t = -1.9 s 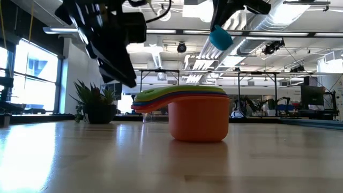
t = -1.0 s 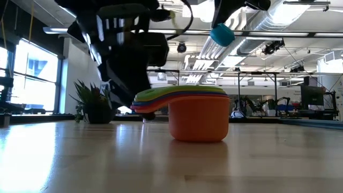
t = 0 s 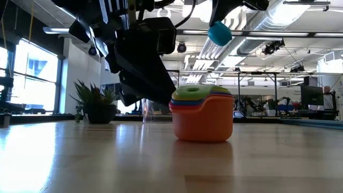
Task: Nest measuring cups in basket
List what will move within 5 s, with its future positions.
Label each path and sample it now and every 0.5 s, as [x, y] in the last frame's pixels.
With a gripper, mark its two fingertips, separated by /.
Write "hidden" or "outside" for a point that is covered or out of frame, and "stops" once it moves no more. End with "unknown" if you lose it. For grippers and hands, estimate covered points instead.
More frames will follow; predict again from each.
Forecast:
teal measuring cup: [220, 34] [212, 21] [190, 17] [163, 4] [169, 17] [188, 35] [198, 57] [201, 73] [200, 81] [200, 89] [199, 92]
robot's left gripper: [172, 104]/[174, 95] [131, 94]/[128, 87] [97, 48]/[91, 41] [78, 39]/[72, 34] [79, 40]/[75, 36] [79, 41]/[75, 36] [79, 41]/[75, 36] [79, 41]/[75, 36] [79, 41]/[75, 36] [79, 41]/[75, 36] [73, 47]/[70, 43]
robot's right gripper: [211, 27]/[211, 27] [204, 15]/[204, 15] [183, 8]/[183, 8] outside outside [172, 36]/[172, 36] [184, 61]/[184, 61] [188, 75]/[188, 75] [181, 74]/[192, 76] [191, 54]/[201, 55] [192, 49]/[200, 50]

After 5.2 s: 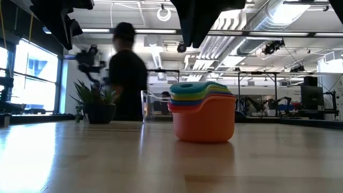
purple measuring cup: hidden hidden hidden hidden hidden hidden hidden hidden [307, 64] [247, 49] [199, 43]
robot's right gripper: [190, 46]/[197, 48] [239, 46]/[243, 46] [293, 51]/[298, 52] [325, 67]/[335, 70] outside outside outside outside [273, 60]/[274, 60] [207, 35]/[207, 35] [183, 50]/[183, 50]

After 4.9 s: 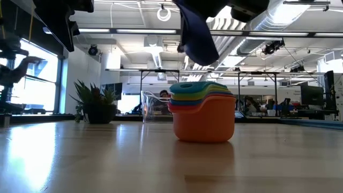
teal measuring cup: [199, 92] [199, 92] [197, 92] [197, 92] [197, 92] [197, 92] [196, 92] [194, 92] [192, 92] stops
purple measuring cup: [198, 38] [201, 63] [206, 85] [213, 86] [213, 86] [213, 86] [209, 86] [191, 87] [190, 87] stops
robot's left gripper: [73, 51]/[71, 48] [73, 51]/[70, 48] [73, 51]/[70, 48] [71, 50]/[68, 46] [66, 49]/[61, 45] [85, 53]/[81, 48] [78, 83]/[72, 78] [75, 88]/[69, 84] [70, 95]/[64, 91] [75, 82]/[69, 78] [80, 65]/[76, 61]
robot's right gripper: [187, 46]/[187, 46] [188, 71]/[188, 71] [190, 73]/[196, 74] [191, 61]/[199, 62] [233, 35]/[239, 36] [264, 43]/[271, 44] [246, 100]/[253, 101] [207, 107]/[214, 109] [220, 71]/[227, 72] [240, 82]/[246, 83] [236, 107]/[242, 108]

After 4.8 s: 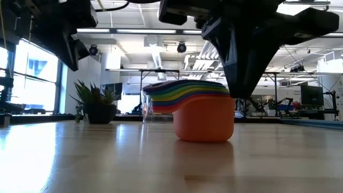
stack of nested measuring cups with orange outer cup: [199, 114] [193, 114] [170, 115] [165, 113] stops
teal measuring cup: [192, 92] [187, 93] [173, 97] [169, 97] stops
purple measuring cup: [190, 87] [184, 88] [173, 93] [171, 93] stops
robot's left gripper: [77, 70]/[72, 66] [84, 64]/[81, 60] [88, 66]/[85, 63] [86, 71]/[83, 68] [82, 62]/[79, 58] [88, 39]/[86, 35] [92, 23]/[91, 18] [94, 20]/[93, 15] stops
robot's right gripper: [237, 97]/[242, 97] [224, 109]/[229, 110] [202, 110]/[206, 110] [189, 110]/[192, 111] [191, 91]/[194, 91] [174, 61]/[179, 62] [163, 32]/[179, 39] [169, 33]/[193, 42] [171, 63]/[197, 68] [175, 86]/[201, 86] [177, 104]/[202, 101]

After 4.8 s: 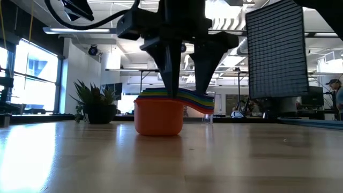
stack of nested measuring cups with orange outer cup: [163, 113] [164, 112] [165, 112] [165, 111] [166, 110] [167, 108] [165, 102] [163, 88] [164, 79] [166, 77] [168, 90]
teal measuring cup: [168, 96] [168, 96] [169, 96] [169, 96] [170, 96] [170, 95] [169, 90] [166, 77] [167, 71] [168, 71] [170, 83]
purple measuring cup: [170, 93] [170, 93] [171, 93] [171, 93] [171, 92] [172, 92] [170, 87] [168, 75] [168, 69] [169, 69] [171, 81]
robot's left gripper: [94, 20]/[93, 15] [94, 20]/[93, 15] [94, 20]/[93, 15] [94, 20]/[93, 15] [94, 20]/[93, 15] [94, 20]/[92, 16] [94, 20]/[92, 16] [94, 20]/[92, 16] [98, 25]/[97, 22] [105, 29]/[105, 27] [104, 33]/[105, 31]
robot's right gripper: [176, 96]/[202, 94] [179, 115]/[204, 110] [187, 116]/[201, 113] [185, 116]/[198, 114] [186, 116]/[199, 114] [184, 115]/[197, 113] [178, 102]/[190, 101] [176, 89]/[185, 89] [179, 77]/[185, 77] [179, 81]/[183, 80] [182, 92]/[184, 91]

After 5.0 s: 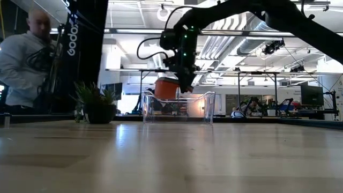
stack of nested measuring cups with orange outer cup: [168, 90] [172, 100] [175, 110] stops
teal measuring cup: [170, 83] [174, 93] [177, 104] stops
purple measuring cup: [171, 81] [175, 92] [178, 102] stops
robot's left gripper: [104, 33]/[105, 31] [103, 34]/[104, 33] [103, 34]/[104, 33] [103, 34]/[105, 32] [93, 23]/[94, 20] [83, 22]/[83, 18] [88, 41]/[88, 37] [94, 57]/[94, 53] [94, 62]/[94, 59] stops
robot's right gripper: [182, 92]/[184, 91] [188, 107]/[190, 106] [190, 111]/[193, 108] [187, 105]/[190, 103] [179, 72]/[184, 72] [158, 43]/[165, 45] [144, 24]/[152, 30] outside/[184, 2] outside [254, 16]/[258, 19] [246, 54]/[251, 55]

